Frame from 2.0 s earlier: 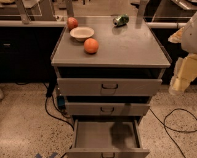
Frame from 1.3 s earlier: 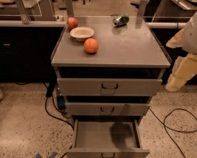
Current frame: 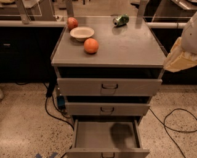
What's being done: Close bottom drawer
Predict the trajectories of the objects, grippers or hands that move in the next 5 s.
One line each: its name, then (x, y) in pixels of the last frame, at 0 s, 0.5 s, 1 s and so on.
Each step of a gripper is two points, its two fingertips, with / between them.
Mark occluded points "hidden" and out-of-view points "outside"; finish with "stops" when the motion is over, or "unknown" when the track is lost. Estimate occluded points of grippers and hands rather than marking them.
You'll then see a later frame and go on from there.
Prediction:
robot gripper with yellow fingers: (165, 68)/(164, 65) (163, 71)/(162, 67) (158, 78)/(157, 75) (154, 90)/(153, 86) (151, 103)/(150, 99) (149, 107)/(148, 103) (143, 118)/(143, 115) (140, 127)/(139, 123) (138, 135)/(137, 132) (137, 135)/(137, 131) (136, 137)/(136, 133)

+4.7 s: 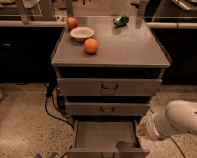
robot gripper with yellow fingers: (137, 135)/(137, 131) (136, 137)/(135, 134) (134, 140)/(134, 137) (132, 147)/(131, 143) (130, 150)/(130, 147) (129, 150)/(129, 146) (127, 151)/(127, 148) (126, 154)/(126, 150) (126, 156)/(126, 152) stops

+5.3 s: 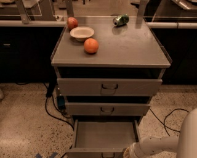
robot gripper with yellow fingers: (124, 157)/(124, 154) (123, 157)/(123, 156) (122, 157)/(122, 156) (121, 157)/(121, 155) (120, 157)/(120, 154) (119, 157)/(120, 154) (119, 157)/(120, 153) (121, 156)/(121, 153) (121, 157)/(122, 153) (121, 156)/(122, 153) (122, 154)/(123, 151)

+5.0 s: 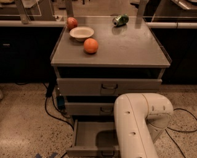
gray drawer with black handle: (107, 138) (107, 136) (107, 135) (107, 135) (106, 133) (106, 131) (106, 131) (106, 129) (106, 128) (106, 127) (106, 124)
robot gripper with yellow fingers: (122, 154)/(123, 151) (123, 152)/(123, 149) (123, 151)/(123, 148) (123, 150)/(124, 147) (124, 147)/(125, 144) (125, 144)/(125, 142) (124, 144)/(125, 142) (124, 141)/(125, 138) (124, 138)/(125, 136) (124, 136)/(124, 134) (124, 131)/(124, 129)

